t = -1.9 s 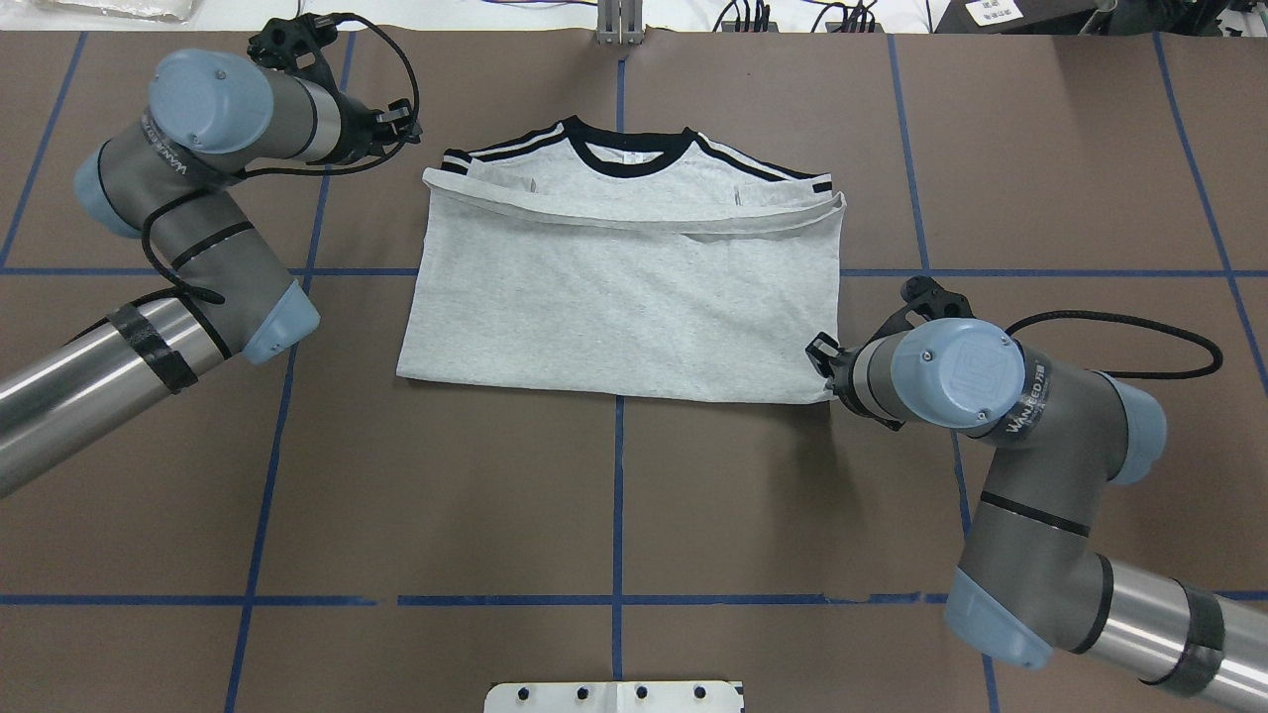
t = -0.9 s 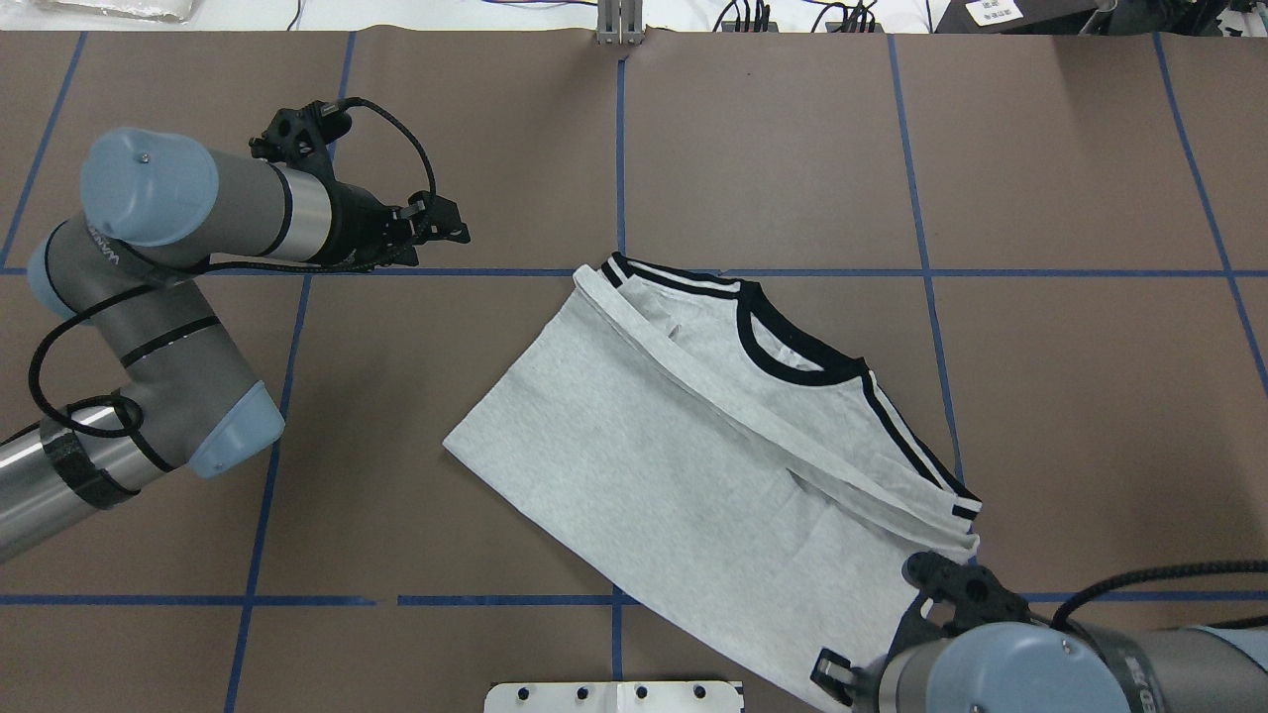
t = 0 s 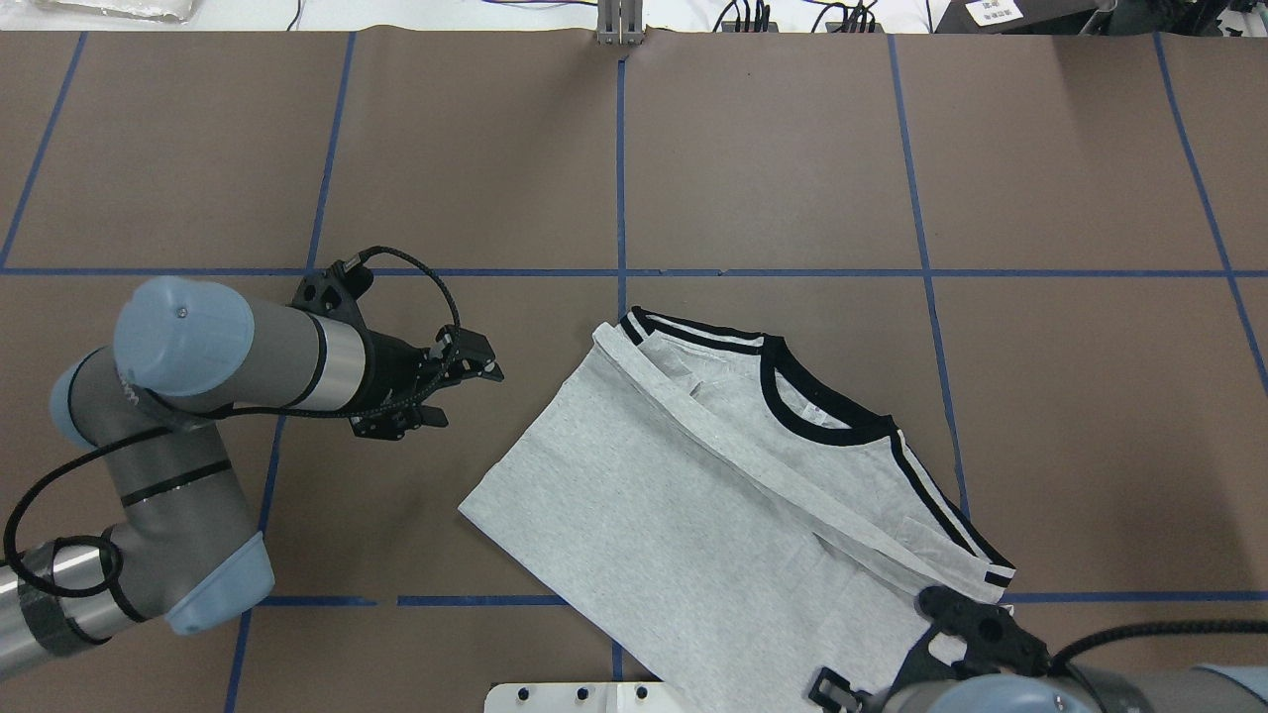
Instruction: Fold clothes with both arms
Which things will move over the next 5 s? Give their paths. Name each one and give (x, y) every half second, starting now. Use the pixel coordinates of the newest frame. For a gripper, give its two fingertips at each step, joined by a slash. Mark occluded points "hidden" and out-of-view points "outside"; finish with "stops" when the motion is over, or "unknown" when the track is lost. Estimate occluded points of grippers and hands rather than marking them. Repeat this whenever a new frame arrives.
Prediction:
grey T-shirt with black trim: (739, 523) (739, 523) (739, 523) (737, 522) (725, 517) (686, 471) (653, 415) (620, 359) (604, 333) stops
robot's left gripper: (448, 417)/(499, 376) (454, 493)/(505, 449) (456, 518)/(505, 478) (466, 514)/(493, 492) (464, 460)/(466, 459) (467, 317)/(469, 316) (486, 147)/(488, 146) (503, 109)/(508, 106) (447, 143)/(488, 116) (407, 171)/(455, 139) (397, 183)/(446, 150)
robot's right gripper: (839, 711)/outside (787, 491)/(863, 560) (789, 442)/(864, 509) (790, 442)/(864, 509) (791, 440)/(865, 507) (793, 436)/(867, 503) (793, 436)/(867, 503) (783, 436)/(856, 501) (725, 433)/(804, 481) (678, 451)/(762, 446) (655, 462)/(731, 434)

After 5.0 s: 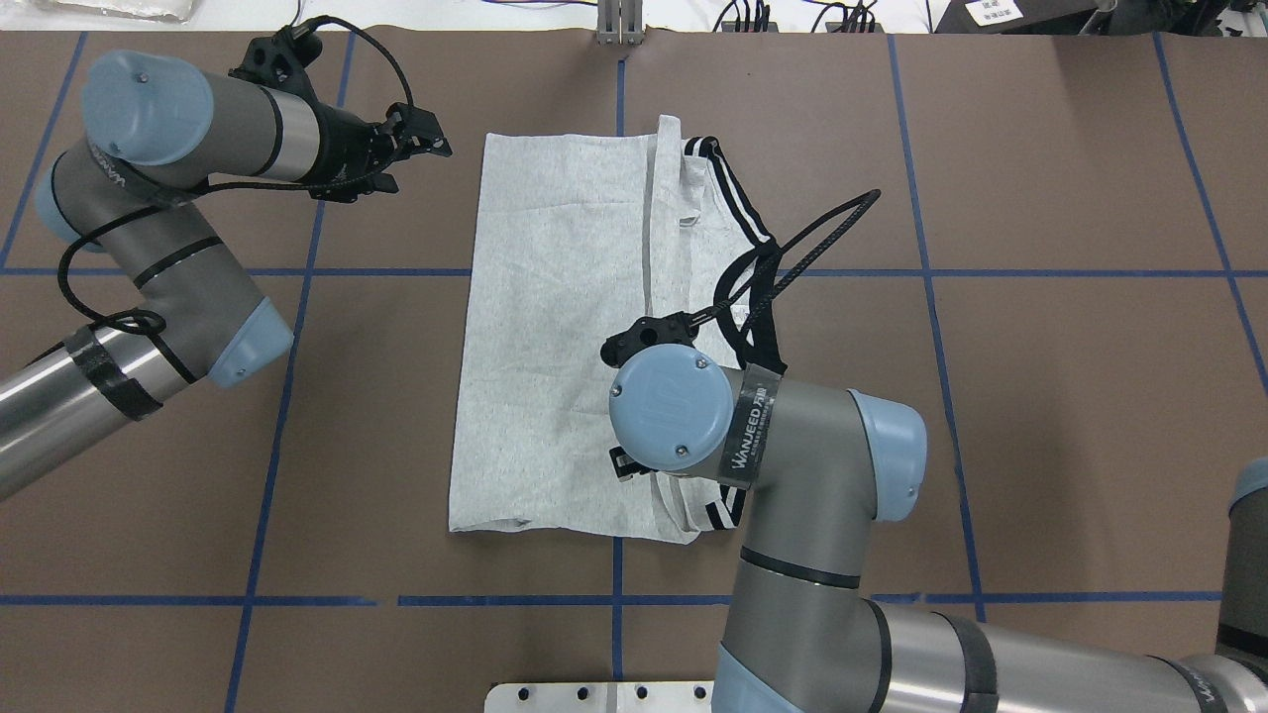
robot's right gripper: (654, 462)/(729, 434) (641, 475)/(710, 441) (648, 489)/(715, 454) (659, 501)/(725, 465) (716, 485)/(782, 447) (744, 477)/(815, 443) (676, 478)/(754, 493) (675, 486)/(739, 532) (690, 494)/(743, 544) (700, 504)/(734, 539) (711, 520)/(713, 523)

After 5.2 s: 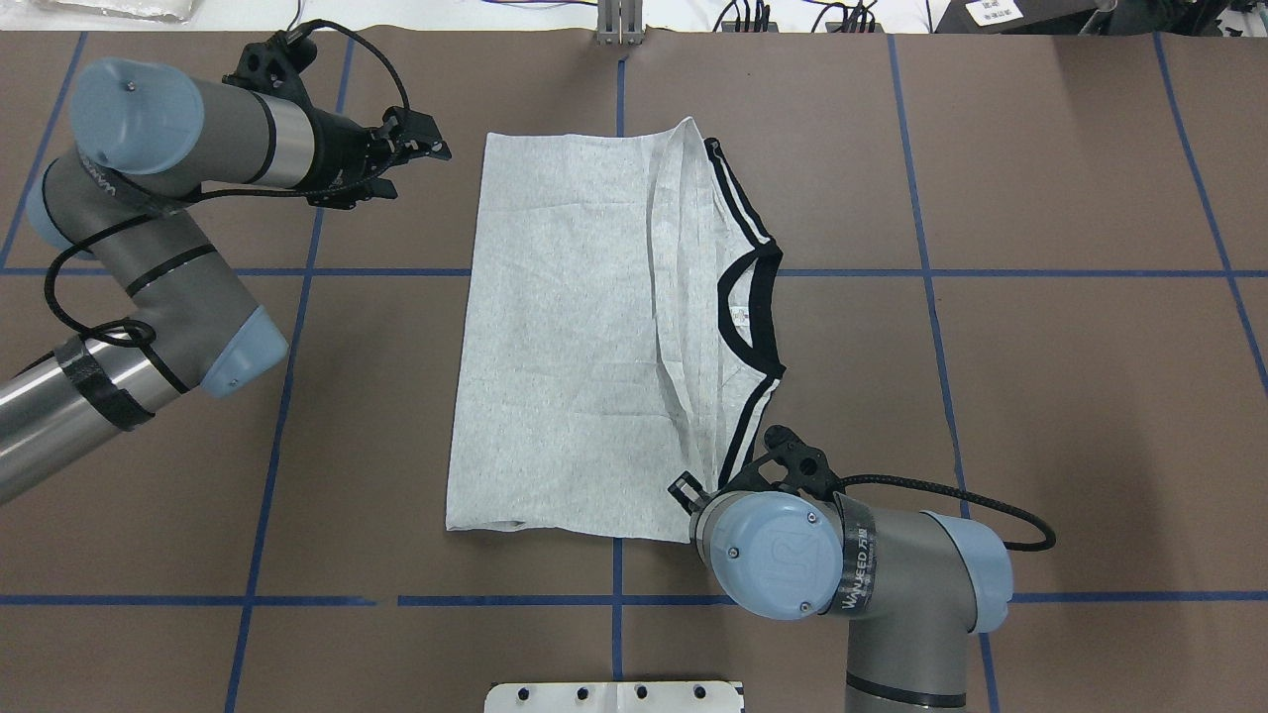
grey T-shirt with black trim: (604, 333) (605, 334) (611, 342) (614, 347) (614, 347) (615, 349) (616, 354) (618, 398) (619, 384) (622, 332) (620, 311)
robot's left gripper: (397, 189)/(446, 153) (433, 266)/(477, 222) (436, 443)/(477, 398) (447, 519)/(485, 481) (454, 543)/(488, 510) (468, 536)/(476, 529) (478, 539)/(479, 537) (488, 583)/(489, 581) (479, 532)/(481, 531) (483, 392)/(484, 391) (474, 276)/(476, 275)
robot's right gripper: (709, 520)/(711, 523) (711, 518)/(713, 521) (725, 523)/(728, 525) (725, 527)/(727, 529) (724, 527)/(726, 530) (722, 530)/(725, 532) (720, 536)/(722, 539) (720, 578)/(723, 581) (734, 492)/(736, 495) (730, 346)/(733, 349) (716, 249)/(718, 252)

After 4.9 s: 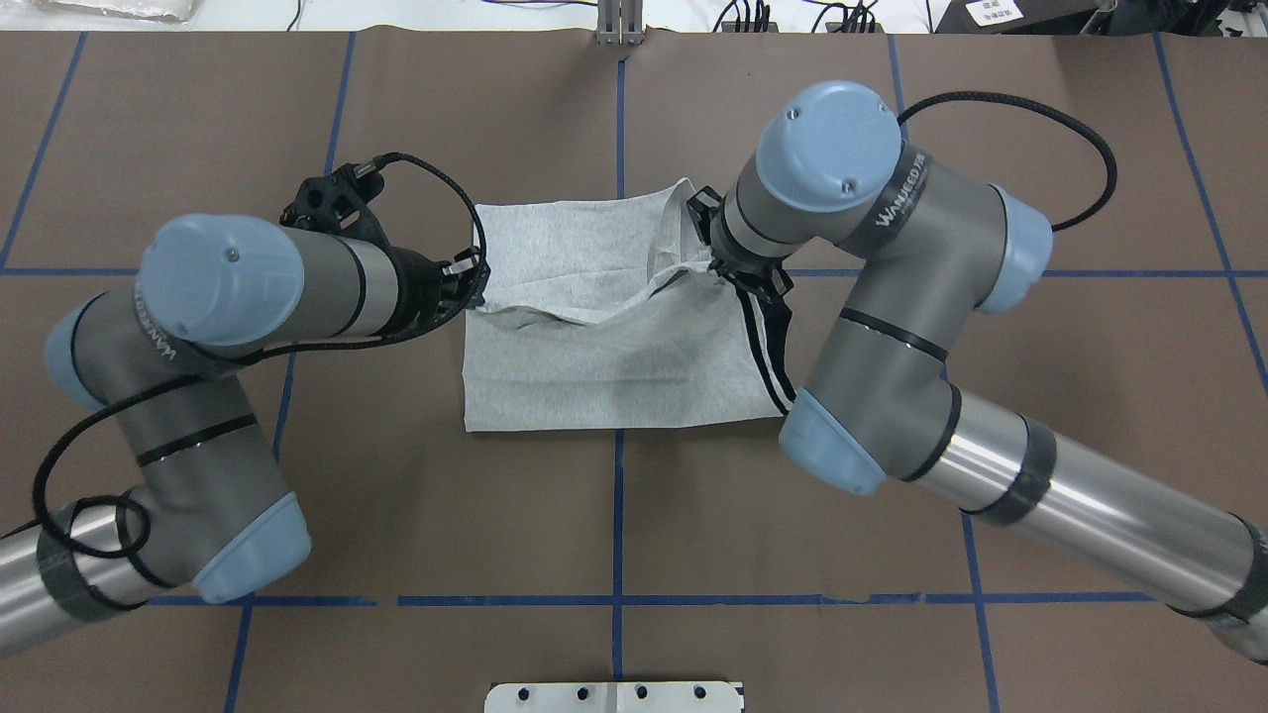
robot's left gripper: (476, 299)/(477, 298) (477, 227)/(478, 226) (431, 182)/(466, 161) (413, 175)/(458, 154) (320, 191)/(369, 190) (151, 172)/(204, 190) outside/(39, 185) outside outside outside outside
robot's right gripper: (719, 269)/(721, 271) (712, 214)/(714, 216) (711, 154)/(735, 174) (761, 121)/(821, 157) (912, 151)/(982, 171) (1059, 168)/(1139, 171) (1200, 192)/outside (1264, 242)/outside stops

